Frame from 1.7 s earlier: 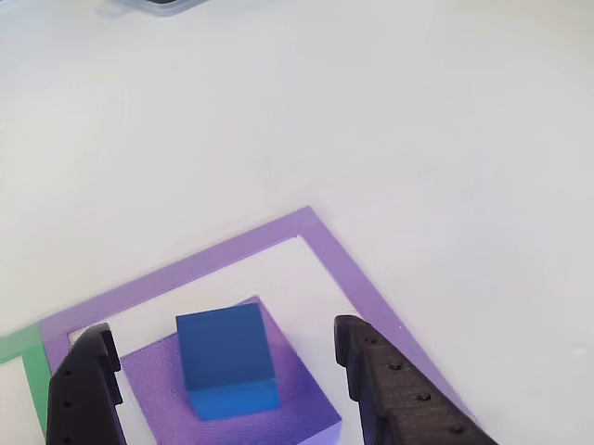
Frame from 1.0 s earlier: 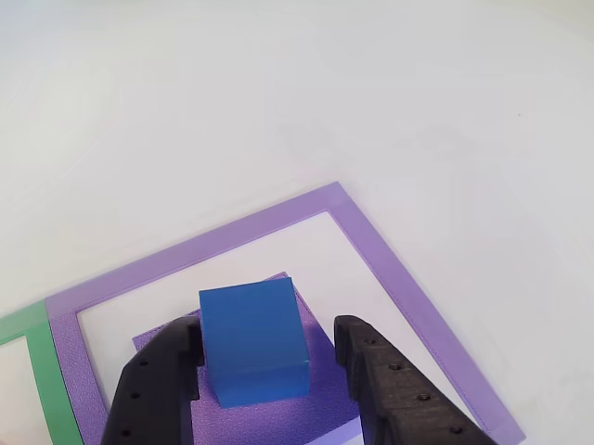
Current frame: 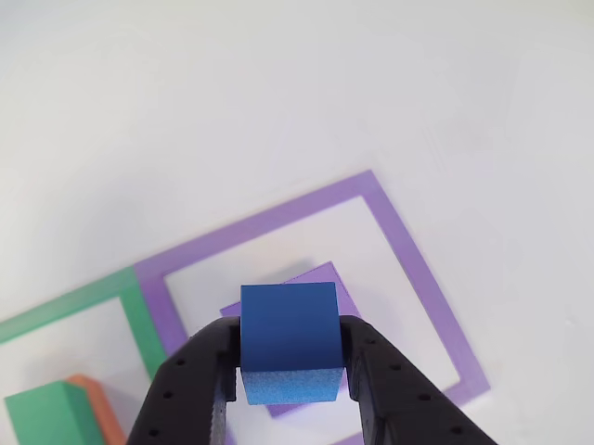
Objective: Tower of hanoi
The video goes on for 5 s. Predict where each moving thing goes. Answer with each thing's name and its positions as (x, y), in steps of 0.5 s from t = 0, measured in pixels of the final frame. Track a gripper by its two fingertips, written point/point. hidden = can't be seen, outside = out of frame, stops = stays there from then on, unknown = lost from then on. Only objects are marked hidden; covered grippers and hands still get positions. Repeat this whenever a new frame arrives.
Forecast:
small blue cube: (291, 343) (291, 343) (291, 343) (291, 343) (291, 343) (291, 343) (286, 338) (278, 353) (272, 383) (209, 304) (138, 252)
large purple block: (295, 338) (363, 228) (425, 177) (501, 286) (542, 335) (564, 354) (565, 353) (536, 357) (493, 365) (393, 272) (299, 200)
green cube: (56, 426) (176, 271) (257, 189) (267, 299) (291, 348) (299, 367) (287, 369) (277, 380) (272, 394) (214, 313) (148, 259)
black robot gripper: (232, 320)/(348, 319) (232, 320)/(348, 319) (232, 320)/(348, 319) (232, 320)/(348, 319) (232, 320)/(348, 319) (232, 320)/(348, 319) (205, 320)/(346, 319) (200, 320)/(344, 319) (222, 320)/(344, 319) (260, 322)/(344, 319) (265, 323)/(344, 319)

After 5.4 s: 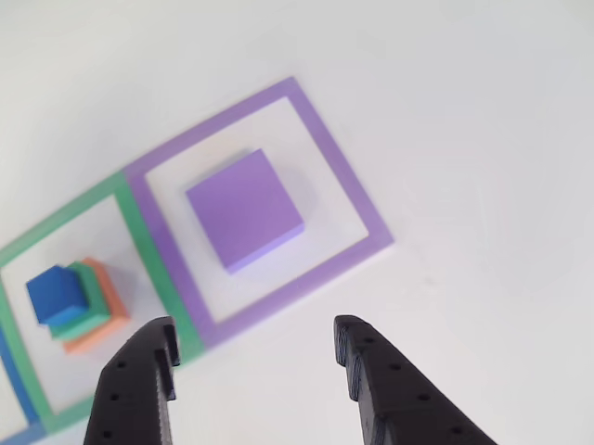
large purple block: (245, 211) (225, 258) (205, 305) (186, 352) (199, 348) (211, 345) (219, 344) (236, 332) stops
black robot gripper: (165, 321)/(344, 319) (113, 330)/(344, 319) (60, 340)/(344, 319) (7, 350)/(344, 319) (7, 350)/(344, 319) (19, 346)/(344, 319) (77, 331)/(345, 319) (116, 325)/(350, 319) stops

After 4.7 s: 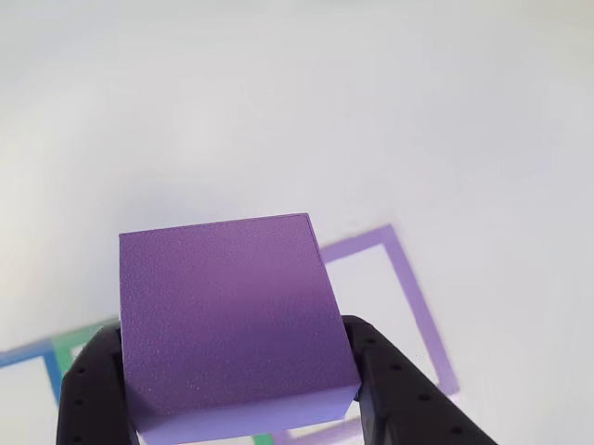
small blue cube: hidden hidden (410, 277) hidden hidden hidden hidden hidden hidden (356, 274) (311, 274)
large purple block: (236, 330) (236, 330) (236, 330) (236, 330) (236, 330) (236, 337) (235, 369) (235, 402) (217, 388) (174, 304) (110, 290)
green cube: hidden hidden (401, 286) hidden hidden hidden hidden hidden hidden (350, 283) (308, 286)
black robot gripper: (116, 325)/(350, 319) (116, 325)/(350, 319) (116, 325)/(350, 319) (116, 325)/(350, 319) (116, 325)/(350, 319) (112, 326)/(350, 319) (95, 329)/(348, 319) (77, 332)/(346, 319) (117, 331)/(344, 319) (241, 326)/(344, 319) (235, 324)/(344, 319)

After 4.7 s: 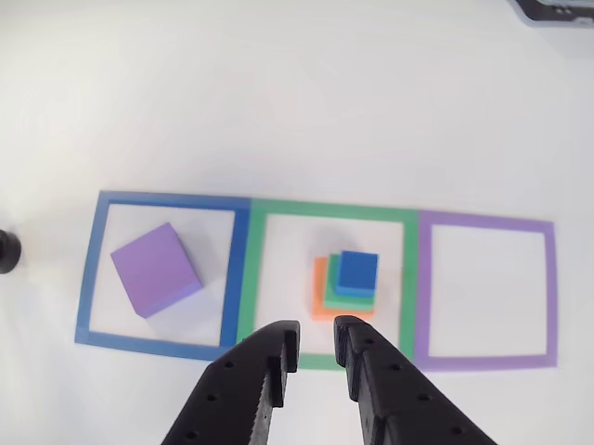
small blue cube: (356, 274) (280, 273) (204, 272) (221, 283) (239, 294) (253, 331) (271, 347) (289, 355) stops
large purple block: (157, 270) (79, 304) (2, 337) (1, 357) (1, 376) (2, 400) (2, 404) (2, 403) (39, 405) (101, 379) (203, 275)
green cube: (350, 283) (281, 288) (212, 293) (227, 314) (242, 334) (255, 370) (270, 385) (284, 393) (305, 410) (337, 397) (396, 295)
black robot gripper: (291, 324)/(344, 319) (198, 325)/(344, 319) (105, 326)/(344, 319) (104, 326)/(344, 319) (104, 326)/(344, 319) (104, 326)/(344, 319) (157, 324)/(345, 319) (224, 320)/(346, 319) (233, 320)/(346, 319) stops

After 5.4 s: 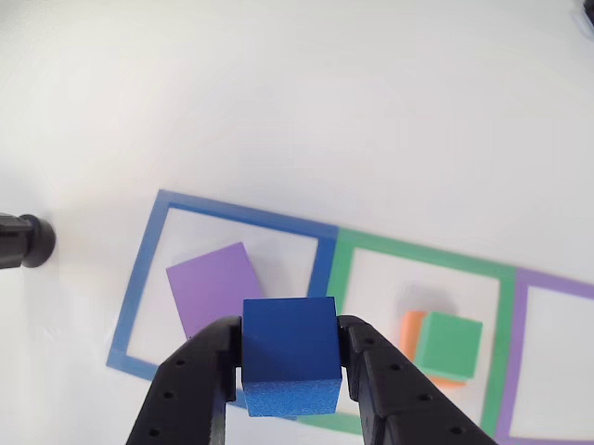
small blue cube: (291, 356) (291, 356) (291, 355) (286, 352) (276, 349) hidden (169, 289) (92, 248) hidden hidden hidden
large purple block: (218, 295) (256, 364) (284, 416) (277, 401) (266, 389) (238, 442) (175, 297) (102, 256) (19, 340) hidden hidden
green cube: (448, 346) hidden hidden hidden hidden hidden (384, 320) (280, 236) (203, 295) (205, 329) (226, 347)
black robot gripper: (233, 320)/(346, 319) (233, 320)/(346, 319) (225, 320)/(346, 319) (182, 321)/(345, 319) (123, 324)/(344, 319) (167, 321)/(344, 319) (291, 324)/(344, 319) (229, 320)/(344, 319) (92, 332)/(344, 319) (60, 335)/(344, 319) (58, 335)/(344, 319)

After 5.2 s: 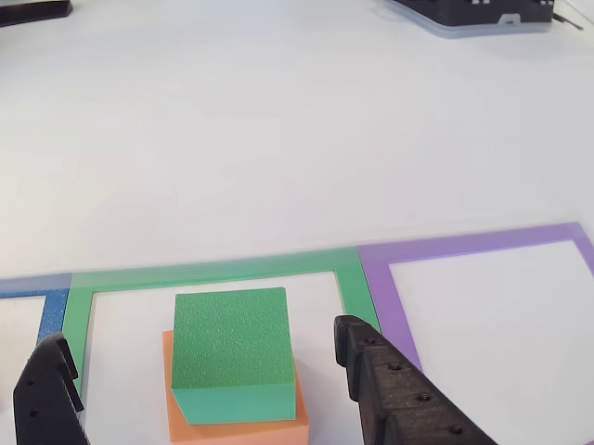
green cube: (234, 355) (249, 347) (267, 358) (272, 367) stops
black robot gripper: (58, 336)/(344, 319) (90, 329)/(344, 319) (163, 322)/(345, 319) (197, 319)/(345, 319) stops

